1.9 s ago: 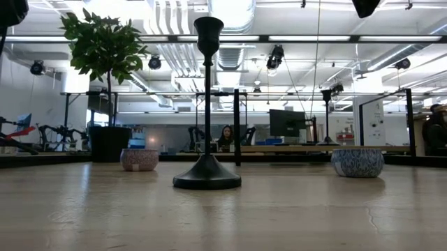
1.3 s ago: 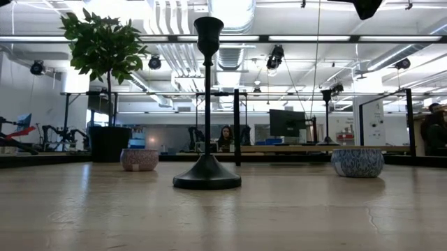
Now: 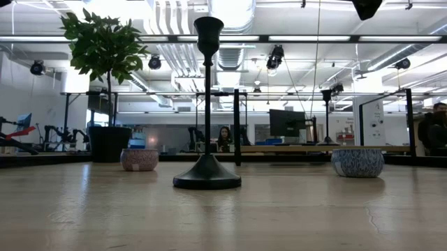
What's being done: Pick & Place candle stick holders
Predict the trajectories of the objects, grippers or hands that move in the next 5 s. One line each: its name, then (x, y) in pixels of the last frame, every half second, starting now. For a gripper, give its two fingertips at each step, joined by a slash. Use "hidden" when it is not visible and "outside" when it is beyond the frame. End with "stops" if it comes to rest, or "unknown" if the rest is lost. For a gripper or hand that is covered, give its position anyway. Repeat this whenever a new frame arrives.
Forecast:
black candlestick holder: hidden (14, 57) (88, 27) (193, 32) (230, 45) (260, 46) (276, 44) (276, 46) (274, 47) (269, 48) (274, 47)
robot's left gripper: outside outside outside outside (226, 17)/(226, 16) (258, 19)/(258, 18) (274, 14)/(274, 13) (272, 17)/(272, 16) (271, 19)/(271, 18) (269, 22)/(269, 21) (272, 19)/(272, 15)
robot's right gripper: outside outside outside outside/(321, 0) outside/(321, 5) (314, 3)/(318, 12) (303, 12)/(310, 24) (276, 28)/(285, 37) (263, 31)/(269, 38) (259, 31)/(260, 32) (262, 31)/(262, 31)

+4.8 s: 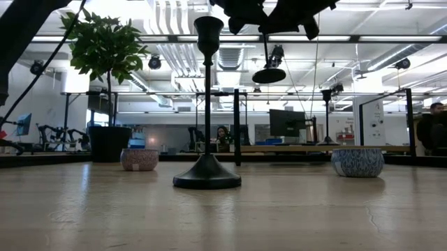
black candlestick holder: (267, 49) (284, 44) (300, 38) (308, 61) (305, 85) (304, 96) (303, 107) (305, 113) stops
robot's left gripper: (270, 22)/(270, 20) (267, 17)/(268, 10) (242, 7)/outside (207, 1)/outside (197, 20)/(198, 15) stops
robot's right gripper: (260, 32)/(260, 32) (265, 29)/(265, 29) (294, 25)/(294, 25) (305, 53)/(305, 53) (301, 78)/(301, 78) (300, 95)/(300, 95) (298, 103)/(298, 103) (302, 108)/(302, 108) (305, 109)/(305, 109) stops

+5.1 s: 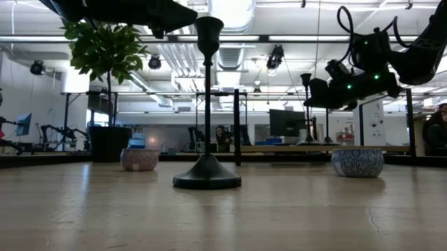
robot's left gripper: (197, 21)/(198, 16) (197, 21)/(198, 16) (197, 22)/(198, 15) (197, 22)/(198, 14) (197, 22)/(198, 14) (197, 25)/(198, 17) (196, 28)/(198, 21) (196, 29)/(198, 21) (196, 30)/(198, 21) (196, 30)/(198, 22) (196, 33)/(197, 25)
robot's right gripper: (304, 104)/(308, 105) (304, 104)/(313, 106) (323, 93)/(332, 96) (332, 55)/(335, 65) outside/(325, 0) outside outside/(309, 0) (296, 35)/(295, 39) (266, 69)/(265, 86) (228, 84)/(230, 101) (196, 79)/(201, 97)

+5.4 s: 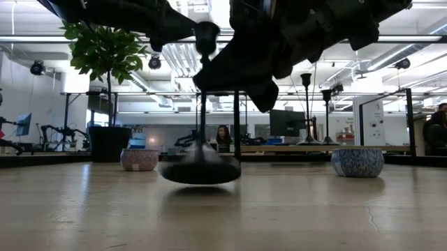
black candlestick holder: (203, 112) (246, 93) (279, 59) (282, 48) (271, 59) (261, 70) (250, 75) (240, 74) (230, 72) stops
robot's left gripper: (196, 34)/(197, 26) (196, 34)/(197, 26) (206, 25)/(206, 16) (231, 21)/(227, 10) (236, 24)/(233, 14) (243, 33)/(235, 16) (233, 39)/(225, 20) (225, 44)/(216, 25) (222, 46)/(213, 27) (221, 47)/(212, 28) (222, 45)/(215, 31)
robot's right gripper: (199, 83)/(199, 85) (233, 75)/(233, 75) (273, 41)/(273, 41) (279, 30)/(279, 30) (270, 49)/(270, 49) (264, 51)/(264, 52) (235, 64)/(235, 64) (226, 58)/(226, 58) (220, 60)/(221, 60) stops

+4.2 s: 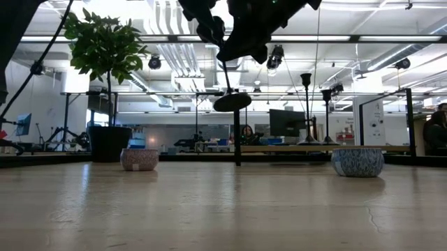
black candlestick holder: (226, 72) (227, 72) (227, 72) (227, 73) (226, 73) (226, 73) (225, 73) (225, 74) (233, 66) (247, 61) (249, 62)
robot's left gripper: (222, 46)/(212, 27) (221, 48)/(213, 32) (225, 43)/(218, 29) (225, 43)/(218, 29) (224, 41)/(220, 31) (225, 40)/(221, 31) (223, 41)/(219, 32) (223, 42)/(219, 34) (228, 35)/(225, 29) (241, 32)/(239, 26) (244, 34)/(242, 28)
robot's right gripper: (220, 59)/(220, 59) (219, 59)/(219, 59) (219, 59)/(219, 59) (220, 60)/(220, 61) (220, 61)/(220, 61) (220, 60)/(220, 61) (223, 61)/(224, 63) (256, 40)/(258, 49) (292, 18)/(292, 21) (313, 29)/(313, 29) (314, 43)/(314, 43)

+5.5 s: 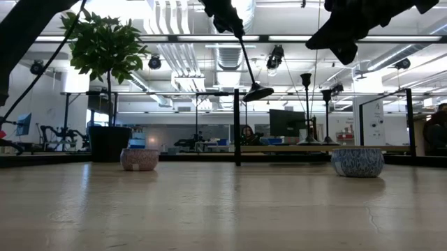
black candlestick holder: (248, 61) (255, 56) (255, 56) (252, 57) (251, 58) (252, 59) (276, 55) (285, 62) (291, 60) (282, 78) (272, 91)
robot's left gripper: (243, 34)/(241, 28) (245, 24)/(242, 16) (245, 23)/(242, 14) (244, 24)/(241, 15) (243, 24)/(239, 15) (243, 26)/(240, 17) (241, 11)/outside outside (185, 15)/(191, 4) (153, 47)/(161, 46) (150, 76)/(156, 77)
robot's right gripper: (306, 47)/(306, 47) (301, 49)/(301, 50) (270, 43)/(272, 53) (242, 33)/(245, 40) (233, 39)/(235, 42) (239, 43)/(239, 43) (266, 41)/(267, 41) (280, 44)/(280, 44) (283, 45)/(284, 45) (286, 64)/(286, 64) (269, 82)/(270, 82)

